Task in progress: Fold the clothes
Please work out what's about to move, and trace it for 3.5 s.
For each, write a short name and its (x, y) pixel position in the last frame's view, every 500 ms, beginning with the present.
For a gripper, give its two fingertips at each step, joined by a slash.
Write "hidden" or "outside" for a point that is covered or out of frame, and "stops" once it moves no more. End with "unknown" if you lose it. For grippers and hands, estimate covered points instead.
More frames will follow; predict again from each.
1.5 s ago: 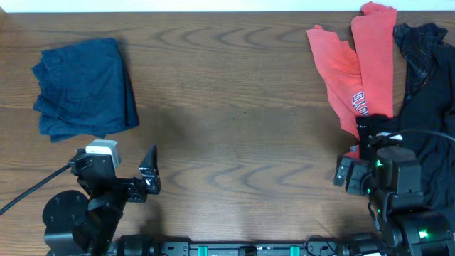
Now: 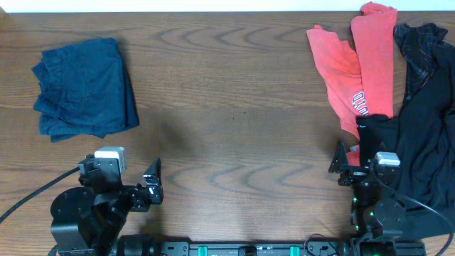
robot's left gripper: (117, 157)/(159, 160) (117, 157)/(159, 160) (117, 157)/(159, 160) (113, 160)/(155, 161) (116, 143)/(156, 143) stops

